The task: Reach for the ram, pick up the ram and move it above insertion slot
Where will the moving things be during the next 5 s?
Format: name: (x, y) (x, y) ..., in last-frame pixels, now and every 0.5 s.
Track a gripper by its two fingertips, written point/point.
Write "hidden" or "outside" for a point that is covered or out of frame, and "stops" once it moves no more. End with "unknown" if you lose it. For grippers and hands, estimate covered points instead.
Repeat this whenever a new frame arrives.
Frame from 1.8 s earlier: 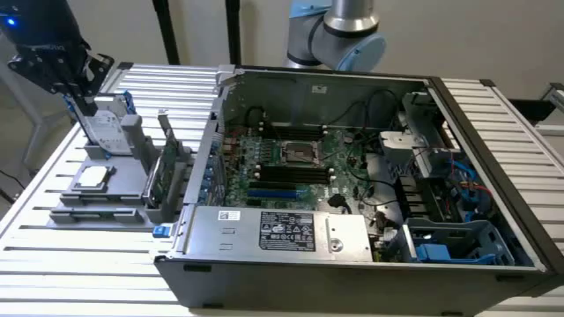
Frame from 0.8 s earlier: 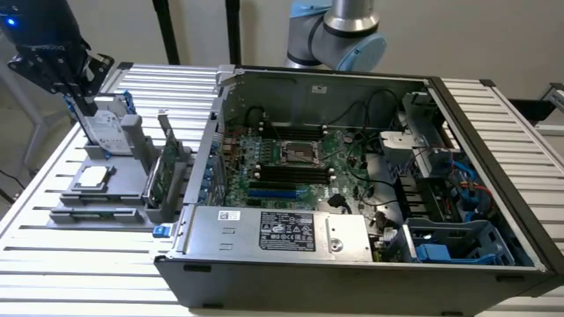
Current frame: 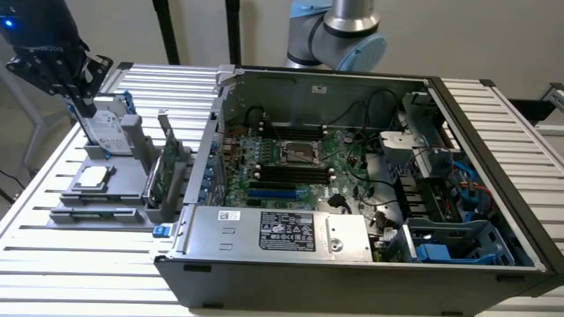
gripper: (90, 114)/(90, 114) (84, 123)/(84, 123) (78, 134)/(78, 134) (71, 145)/(71, 145) (66, 146)/(65, 146) stops

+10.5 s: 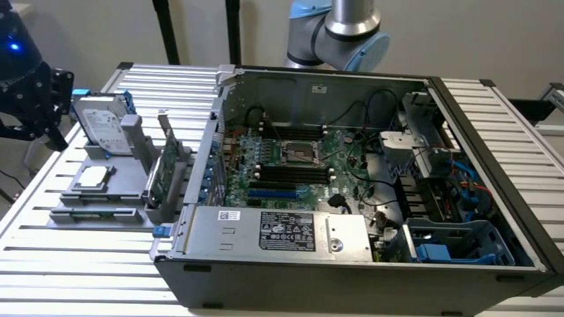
gripper: (59, 148)/(59, 148) (59, 148)/(59, 149) (59, 149)/(58, 149) (58, 149)/(58, 149) (58, 150)/(58, 150) (57, 149)/(56, 150) (60, 144)/(53, 158) (63, 146)/(54, 163) (65, 152)/(56, 169) (67, 158)/(58, 176) (69, 164)/(60, 181)

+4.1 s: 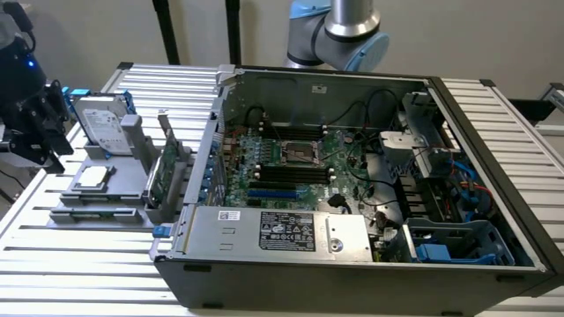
gripper: (65, 153)/(57, 171) (67, 160)/(59, 177) (69, 165)/(61, 182) (71, 169)/(64, 187) (74, 173)/(66, 191) (77, 177)/(69, 195) (79, 181)/(72, 198) (82, 184)/(75, 201) (84, 188)/(78, 205) (87, 191)/(81, 208) (90, 194)/(83, 211)

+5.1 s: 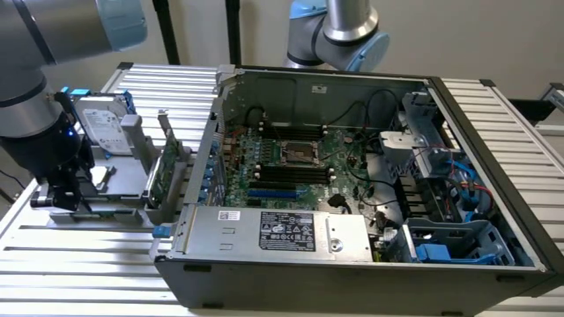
gripper: (90, 195)/(84, 211) (93, 198)/(87, 214) (96, 201)/(90, 217) (98, 204)/(92, 220) (100, 205)/(94, 222) (100, 205)/(94, 222) (99, 209)/(96, 218) stops

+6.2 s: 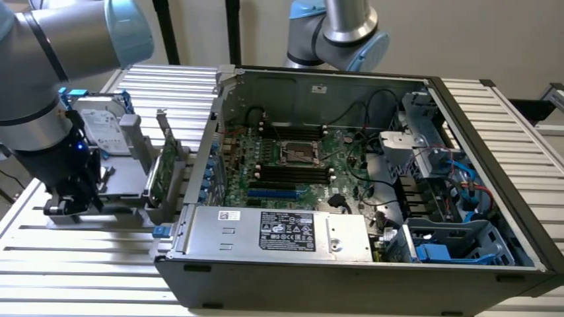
green RAM stick: (91, 210) (89, 203) (88, 196) (86, 188) (84, 181) (87, 172) (92, 163) (102, 154) (112, 146) (123, 137) (131, 130)
gripper: (96, 210)/(96, 211) (93, 205)/(93, 207) (89, 199)/(88, 200) (84, 191)/(84, 192) (85, 182)/(84, 184) (88, 173)/(88, 175) (96, 164)/(95, 166) (107, 155)/(106, 157) (117, 146)/(117, 148) (128, 136)/(127, 138) (140, 128)/(139, 129)

